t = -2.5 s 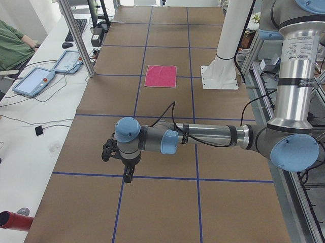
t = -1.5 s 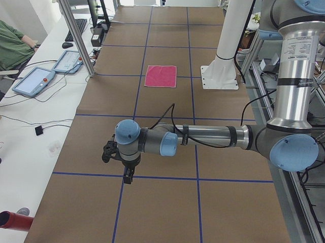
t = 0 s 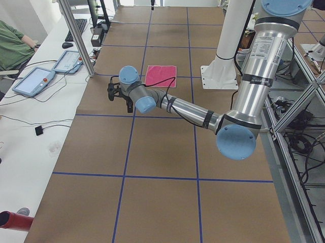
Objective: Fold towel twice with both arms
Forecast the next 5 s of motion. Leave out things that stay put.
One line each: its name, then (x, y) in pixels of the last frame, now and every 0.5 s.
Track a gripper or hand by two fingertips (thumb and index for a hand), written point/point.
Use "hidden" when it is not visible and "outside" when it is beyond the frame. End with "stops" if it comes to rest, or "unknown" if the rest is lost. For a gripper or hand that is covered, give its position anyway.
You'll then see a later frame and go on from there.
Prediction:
robot's left gripper: (131, 108)/(130, 94) (146, 94)/(143, 82) (158, 86)/(155, 75) (168, 84)/(165, 73) (171, 85)/(169, 75) (174, 86)/(171, 76) (175, 86)/(173, 76) (175, 86)/(173, 77) (175, 86)/(173, 76) stops
robot's right gripper: (154, 11)/(154, 8) (153, 21)/(154, 20) (155, 30)/(156, 29) (156, 31)/(157, 30) stops

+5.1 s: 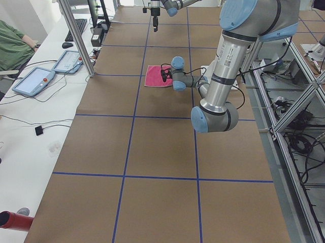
robot's left gripper: (174, 84)/(173, 78) (174, 82)/(173, 78) (173, 78)/(173, 77) stops
robot's right gripper: (156, 32)/(157, 31) (156, 32)/(157, 31) (156, 32)/(157, 31) (157, 37)/(159, 36) (160, 49)/(162, 47) (164, 60)/(167, 57) (167, 63)/(170, 60) (170, 65)/(172, 63) (170, 67)/(172, 64) stops

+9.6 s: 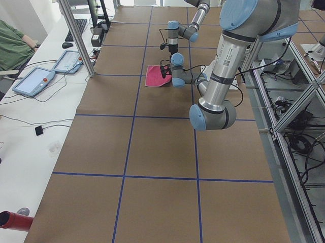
robot's left gripper: (173, 77)/(173, 77) (173, 77)/(173, 77) (173, 77)/(173, 77) (173, 77)/(173, 77) (173, 76)/(173, 76) (172, 72)/(171, 71) (168, 72)/(168, 72) (165, 75)/(165, 75) (162, 77)/(162, 77) (160, 78)/(160, 78) (157, 79)/(157, 79)
robot's right gripper: (173, 68)/(175, 65) (173, 68)/(175, 65) (173, 69)/(175, 66) (173, 68)/(174, 68) (174, 68)/(174, 67) (173, 65)/(173, 65) (169, 63)/(169, 63) (165, 64)/(165, 64) (162, 65)/(163, 65) (161, 65)/(161, 65) (160, 66)/(160, 65)

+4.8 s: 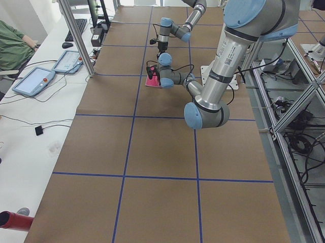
robot's left gripper: (158, 79)/(158, 79) (157, 78)/(157, 78) (156, 78)/(155, 78) (155, 79)/(155, 78) (154, 79)/(154, 78) (154, 78)/(154, 77) (155, 81)/(153, 72) (156, 81)/(152, 71) stops
robot's right gripper: (160, 65)/(160, 65) (159, 66)/(159, 66) (158, 65)/(158, 65) (157, 65)/(157, 65) (157, 65)/(157, 65) (156, 65)/(157, 65) (153, 64)/(157, 62) (150, 60)/(155, 58) (146, 53)/(151, 52) (145, 49)/(150, 47) (144, 48)/(149, 46)

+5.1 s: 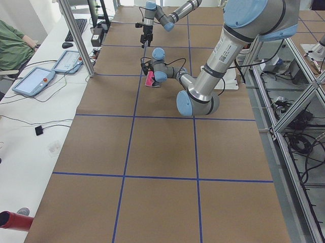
hand on the left: outside outside outside (6, 35)/(11, 42) (2, 39)/(6, 43) (13, 48)/(19, 52) (16, 45)/(22, 49) (17, 40)/(22, 44) (18, 39)/(23, 42) (19, 39)/(24, 43) (20, 40)/(25, 44)
hand on the right: (36, 46)/(37, 50) (36, 46)/(37, 50) (36, 46)/(37, 50) (36, 46)/(37, 50) (36, 46)/(37, 50) (18, 45)/(21, 48) (15, 49)/(20, 52) (17, 53)/(21, 57) stops
robot's left gripper: (155, 78)/(151, 69) (153, 77)/(149, 67) (147, 77)/(143, 67) (143, 76)/(139, 66) (142, 76)/(138, 67) (146, 78)/(142, 68) (146, 79)/(142, 69) (140, 83)/(136, 73) (132, 82)/(129, 72) (128, 88)/(124, 77) (127, 92)/(124, 81)
robot's right gripper: (144, 48)/(149, 46) (144, 48)/(149, 46) (144, 48)/(149, 46) (144, 48)/(150, 46) (145, 47)/(150, 46) (145, 47)/(150, 46) (144, 47)/(150, 46) (145, 46)/(150, 45) (147, 48)/(152, 47) (148, 60)/(153, 58) (150, 67)/(153, 64)

